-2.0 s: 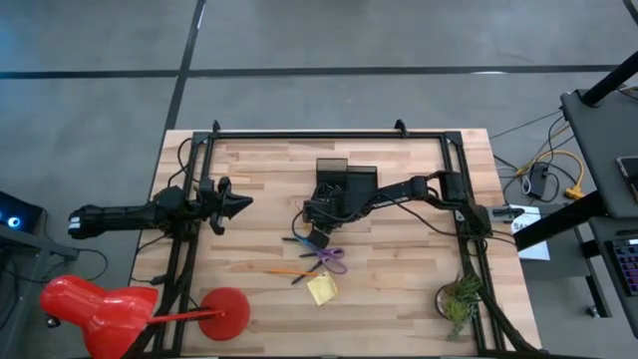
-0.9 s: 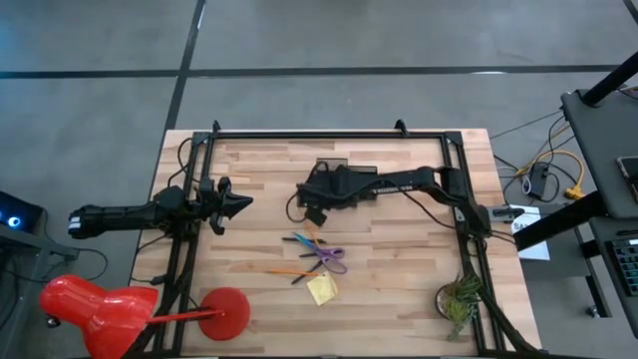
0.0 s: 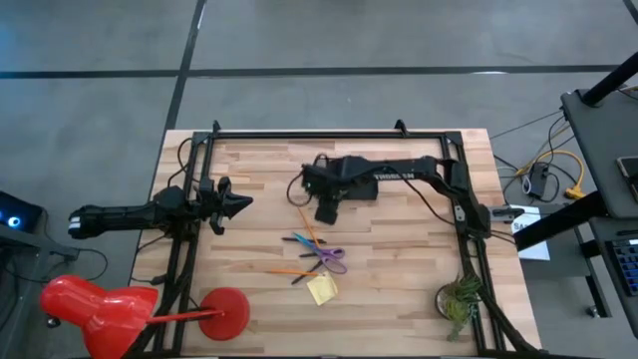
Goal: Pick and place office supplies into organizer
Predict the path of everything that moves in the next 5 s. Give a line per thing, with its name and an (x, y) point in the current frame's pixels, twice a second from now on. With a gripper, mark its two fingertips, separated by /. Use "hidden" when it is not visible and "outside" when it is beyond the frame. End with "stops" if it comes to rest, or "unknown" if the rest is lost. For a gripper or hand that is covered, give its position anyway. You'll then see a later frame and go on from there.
orange pencil: (308, 226) (308, 226) (308, 226) hidden (338, 137) (335, 138) (342, 143) (340, 141) (332, 146) (326, 169) (325, 174)
purple-handled scissors: (324, 254) (324, 254) (324, 254) (334, 251) (335, 247) stops
right gripper: (319, 203)/(323, 184) (304, 229)/(315, 213) (306, 230)/(313, 220) (307, 225)/(311, 221) (326, 172)/(330, 171) (333, 146)/(337, 146) (339, 147)/(343, 146) (337, 146)/(341, 145) (330, 151)/(334, 149) (321, 161)/(331, 154) (316, 215)/(321, 199)

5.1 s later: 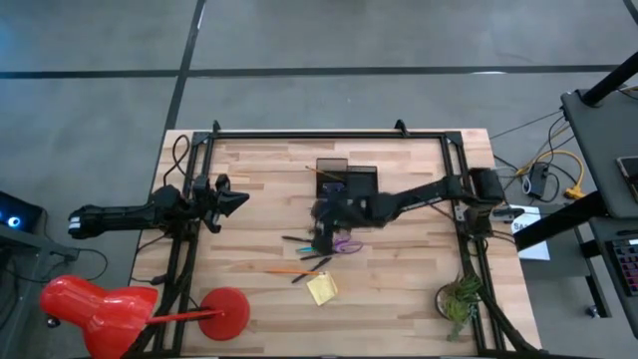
orange pencil: (292, 272) (292, 272) (292, 272) (292, 272) (292, 272) (292, 272) (292, 272) (292, 272) (293, 270) hidden (343, 161)
right gripper: (315, 228)/(319, 210) (308, 255)/(312, 239) (323, 275)/(321, 259) (318, 275)/(318, 261) (307, 273)/(308, 258) (306, 279)/(307, 265) (306, 278)/(307, 265) (306, 276)/(307, 265) (309, 265)/(309, 261) (316, 239)/(316, 235) (328, 179)/(327, 175)

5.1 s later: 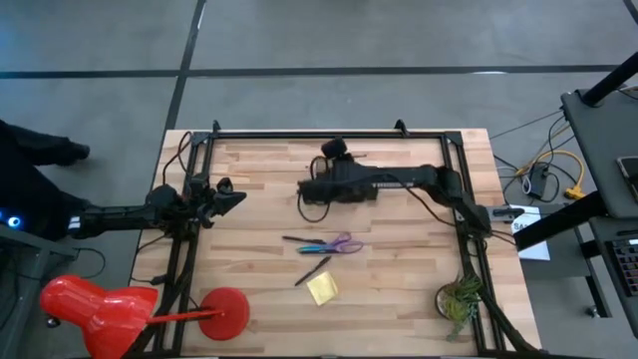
right gripper: (330, 167)/(329, 163) (332, 167)/(331, 163) (333, 174)/(330, 169) (332, 187)/(330, 177) (335, 210)/(333, 195) (337, 229)/(336, 213) (340, 248)/(339, 232) (341, 254)/(339, 240) (342, 253)/(337, 241) (342, 248)/(338, 241) (342, 241)/(340, 236)

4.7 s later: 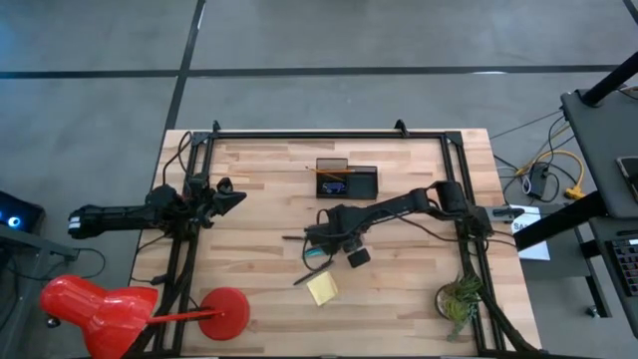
purple-handled scissors: (335, 246) (334, 238) (344, 202) (344, 175) (326, 158) (300, 144) (304, 150) (317, 162) (323, 166) (328, 164) (330, 161)
right gripper: (342, 245)/(339, 239) (342, 238)/(340, 233) (350, 207)/(351, 203) (350, 184)/(353, 180) (329, 170)/(331, 166) (298, 160)/(299, 155) (301, 158)/(303, 154) (313, 164)/(316, 160) (320, 167)/(323, 163) (326, 164)/(329, 160) (329, 160)/(332, 156)

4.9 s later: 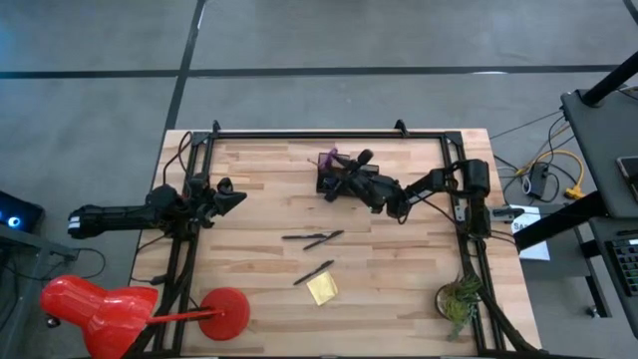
right gripper: (329, 160)/(332, 156) (329, 160)/(332, 156) (329, 160)/(332, 155) (328, 161)/(331, 154) (326, 164)/(331, 153) (323, 168)/(330, 152) (321, 171)/(329, 154) (324, 179)/(332, 163) (332, 199)/(335, 191) (325, 206)/(326, 203) (315, 206)/(316, 203)

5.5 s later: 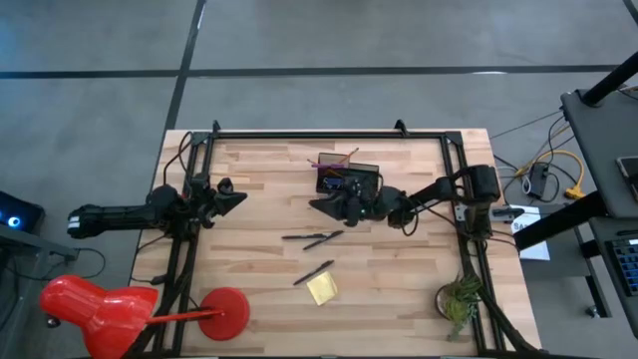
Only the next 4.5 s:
black pen: (324, 239) (324, 239) (324, 239) (324, 239) (323, 238) (322, 238) (321, 237) hidden (346, 145) (349, 137)
right gripper: (308, 203)/(309, 200) (327, 221)/(327, 213) (332, 238)/(328, 227) (332, 242)/(327, 230) (332, 241)/(327, 231) (330, 239)/(328, 232) (330, 238)/(329, 232) (338, 218)/(337, 214) (347, 171)/(346, 167) (350, 140)/(349, 136)

